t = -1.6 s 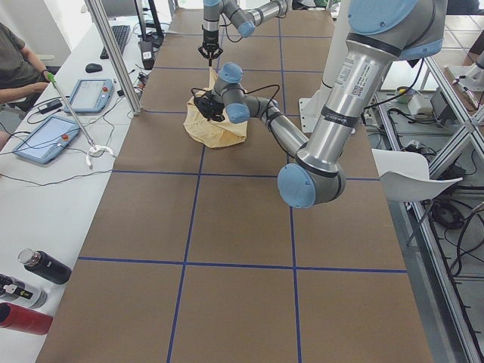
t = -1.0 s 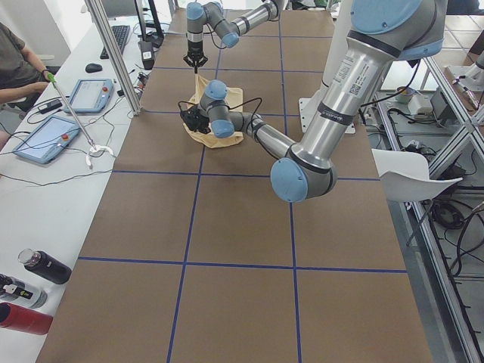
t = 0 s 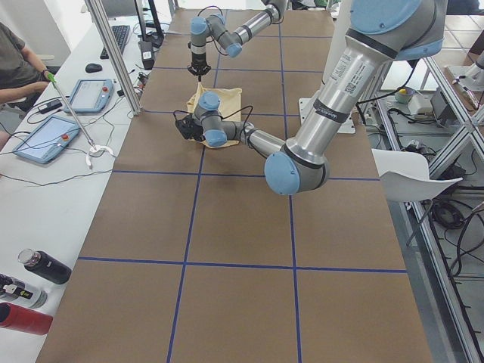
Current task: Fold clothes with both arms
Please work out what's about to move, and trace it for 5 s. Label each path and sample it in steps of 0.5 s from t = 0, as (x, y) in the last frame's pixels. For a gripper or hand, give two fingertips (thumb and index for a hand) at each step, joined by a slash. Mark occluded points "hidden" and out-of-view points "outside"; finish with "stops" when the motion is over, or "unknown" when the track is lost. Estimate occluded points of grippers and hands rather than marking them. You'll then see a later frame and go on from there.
robot's left gripper: (191, 138)/(191, 138) (191, 139)/(190, 138) (191, 139)/(190, 137) (191, 139)/(189, 136) (190, 134)/(188, 131) (190, 134)/(188, 131) (188, 131)/(186, 128) (187, 129)/(185, 126) (187, 130)/(185, 127) (186, 133)/(184, 129) (185, 134)/(184, 131)
robot's right gripper: (200, 81)/(200, 81) (200, 81)/(200, 81) (199, 82)/(199, 82) (197, 82)/(200, 82) (197, 80)/(210, 80) (222, 80)/(236, 78) (232, 85)/(245, 82) (235, 88)/(247, 86) (235, 90)/(245, 89) (239, 90)/(239, 90) (236, 88)/(236, 88)

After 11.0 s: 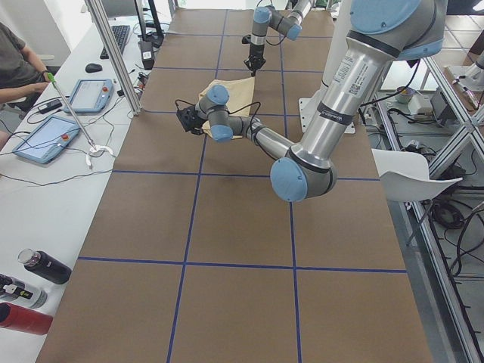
pale yellow shirt: (226, 107) (248, 99) (255, 98) (259, 98) (258, 98) (257, 98) (257, 98) (257, 98) (257, 98) (254, 100) (251, 102)
robot's left gripper: (187, 131)/(185, 127) (193, 122)/(192, 119) (213, 111)/(211, 108) (240, 116)/(237, 111) (262, 124)/(257, 118) (265, 125)/(261, 119) (258, 123)/(253, 116) (255, 124)/(251, 118) (257, 125)/(253, 119) (257, 126)/(254, 120) (251, 123)/(251, 122)
robot's right gripper: (254, 77)/(254, 77) (287, 74)/(287, 74) (294, 77)/(301, 72) (249, 70)/(261, 65) (217, 67)/(230, 65) (215, 67)/(228, 65) stops

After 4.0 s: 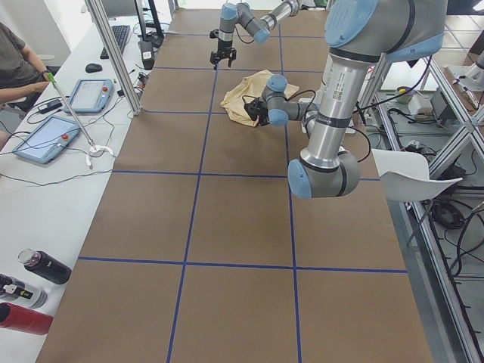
pale yellow shirt: (257, 98) (254, 100) (251, 102) (244, 105) (233, 110) stops
robot's left gripper: (257, 125)/(253, 119) (257, 126)/(254, 120) (250, 123)/(249, 122) (214, 120)/(214, 120) (190, 123)/(189, 121) (195, 125)/(192, 110) (199, 126)/(197, 109) (200, 126)/(197, 109) (200, 126)/(197, 108) (200, 125)/(197, 107) (204, 125)/(200, 108)
robot's right gripper: (216, 70)/(228, 67) (215, 70)/(228, 68) (215, 71)/(228, 68) (215, 71)/(228, 68) (214, 71)/(227, 69) (223, 82)/(236, 81) (242, 95)/(254, 95) (248, 94)/(260, 93) (254, 97)/(265, 95) (256, 98)/(260, 97) (257, 96)/(258, 96)

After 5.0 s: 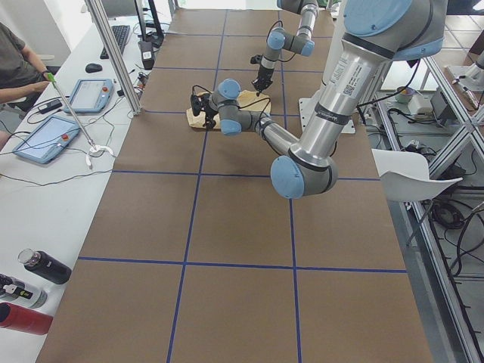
pale yellow shirt: (230, 110) (231, 109) (231, 108) (231, 108) (231, 108) (231, 108) (231, 108) (232, 107) (231, 105) (223, 107) (217, 107)
robot's left gripper: (204, 125)/(201, 108) (235, 126)/(229, 108) (263, 126)/(254, 111) (272, 127)/(262, 114) (272, 129)/(263, 117) (271, 128)/(263, 118) (267, 125)/(265, 122) (267, 113)/(267, 112) (263, 104)/(263, 104) (234, 100)/(234, 99) (207, 105)/(207, 104)
robot's right gripper: (257, 96)/(258, 96) (259, 91)/(260, 91) (260, 90)/(261, 90) (260, 90)/(261, 90) (260, 90)/(261, 90) (260, 90)/(261, 90) (260, 90)/(261, 90) (262, 87)/(262, 87) (256, 79)/(256, 79) (235, 80)/(235, 81) (217, 83)/(217, 83)

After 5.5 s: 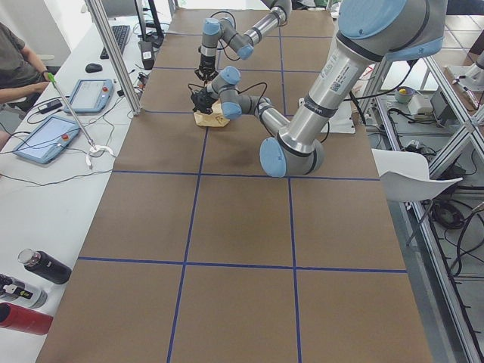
hand on the right: (47, 82)/(48, 85) (47, 82)/(48, 85) (47, 82)/(48, 85) (47, 81)/(48, 85) (47, 81)/(48, 84) (46, 80)/(49, 83) (46, 79)/(49, 82) (45, 78)/(49, 81) (44, 75)/(49, 78) stops
robot's left gripper: (194, 111)/(194, 110) (183, 118)/(181, 115) (178, 123)/(171, 109) (186, 126)/(182, 111) (196, 144)/(198, 127) (200, 186)/(211, 168) (198, 232)/(215, 214) (200, 254)/(217, 234) (202, 254)/(217, 231) (208, 251)/(220, 227) (206, 241)/(219, 217)
robot's right gripper: (205, 87)/(205, 87) (193, 88)/(197, 88) (181, 81)/(196, 81) (185, 77)/(200, 76) (194, 50)/(205, 48) (211, 28)/(216, 24) (229, 19)/(229, 13) (232, 9)/(232, 2) stops

